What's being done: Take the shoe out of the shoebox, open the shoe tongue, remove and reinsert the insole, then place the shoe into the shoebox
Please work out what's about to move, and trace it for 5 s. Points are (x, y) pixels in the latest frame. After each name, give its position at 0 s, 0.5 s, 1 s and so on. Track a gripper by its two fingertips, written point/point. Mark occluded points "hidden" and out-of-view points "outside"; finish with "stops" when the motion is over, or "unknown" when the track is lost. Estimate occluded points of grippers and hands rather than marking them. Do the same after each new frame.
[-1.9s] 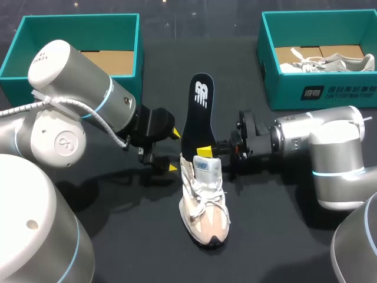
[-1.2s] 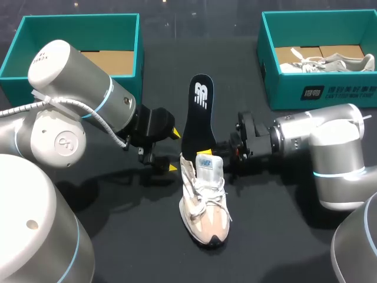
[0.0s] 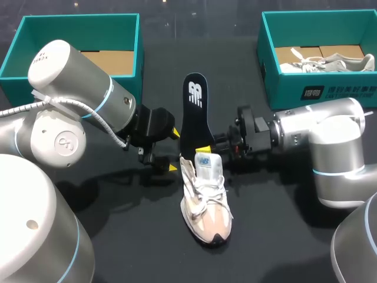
black insole with white logo: (197, 129) (197, 130) (197, 135) (198, 142) (200, 149) (201, 153) (201, 157) (201, 163) (202, 164) (203, 170) (203, 177)
robot's right gripper: (196, 153)/(195, 147) (195, 146)/(194, 139) (191, 137)/(191, 136) (194, 148)/(194, 147) (196, 156)/(196, 155) (194, 148)/(194, 143) (191, 141)/(191, 140) (194, 152)/(194, 152) (195, 149)/(195, 143) (191, 140)/(191, 139) (194, 156)/(194, 156)

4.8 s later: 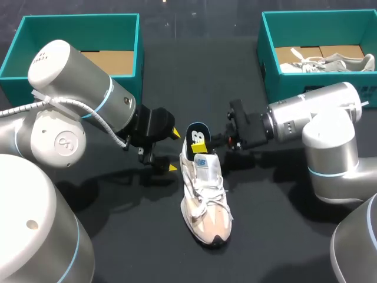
black insole with white logo: (203, 175) (204, 180) (204, 184) (204, 188) stops
robot's right gripper: (192, 149)/(192, 149) (193, 153)/(193, 148) (191, 141)/(191, 141) (191, 152)/(191, 151) (191, 141)/(191, 138) (191, 149)/(191, 148) (191, 145)/(193, 139) (196, 142)/(198, 136) (200, 140)/(203, 134) stops

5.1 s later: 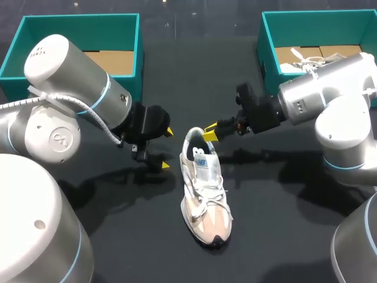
robot's left gripper: (169, 138)/(166, 166) (164, 136)/(158, 164) (140, 127)/(129, 154) (125, 119)/(108, 145) (124, 119)/(107, 145) (115, 117)/(98, 142) stops
robot's right gripper: (204, 138)/(206, 134) (223, 134)/(226, 127) (235, 128)/(240, 122) (242, 119)/(243, 118) (240, 119)/(240, 119) (228, 127)/(228, 127) (218, 130)/(218, 130) (207, 135)/(207, 135) (200, 145)/(200, 145) (198, 151)/(198, 151) (202, 153)/(202, 153)

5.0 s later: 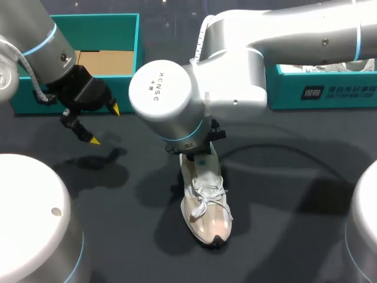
robot's right gripper: (202, 153)/(202, 153) (201, 155)/(201, 155) (208, 157)/(208, 157) (200, 158)/(200, 158) (203, 162)/(203, 162) (200, 155)/(200, 155) (199, 148)/(199, 148) (193, 158)/(206, 153) (185, 162)/(211, 152) (191, 158)/(207, 152) (187, 158)/(211, 149)

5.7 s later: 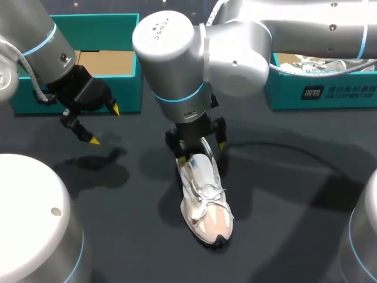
robot's right gripper: (186, 159)/(216, 148) (186, 151)/(212, 142) (197, 166)/(213, 161) (201, 176)/(214, 172) (200, 174)/(211, 170) (198, 172)/(206, 169) (199, 171)/(205, 169) (196, 171)/(205, 168) (194, 162)/(204, 157) (193, 157)/(203, 145) (193, 149)/(197, 134)

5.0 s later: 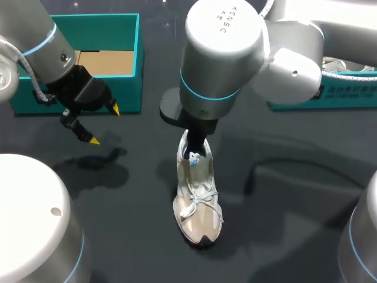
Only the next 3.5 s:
robot's right gripper: (193, 149)/(197, 135) (188, 150)/(194, 121) (189, 148)/(193, 118) (187, 142)/(187, 112) (191, 148)/(189, 120) (191, 152)/(189, 125) (192, 156)/(189, 130) (192, 151)/(191, 139)

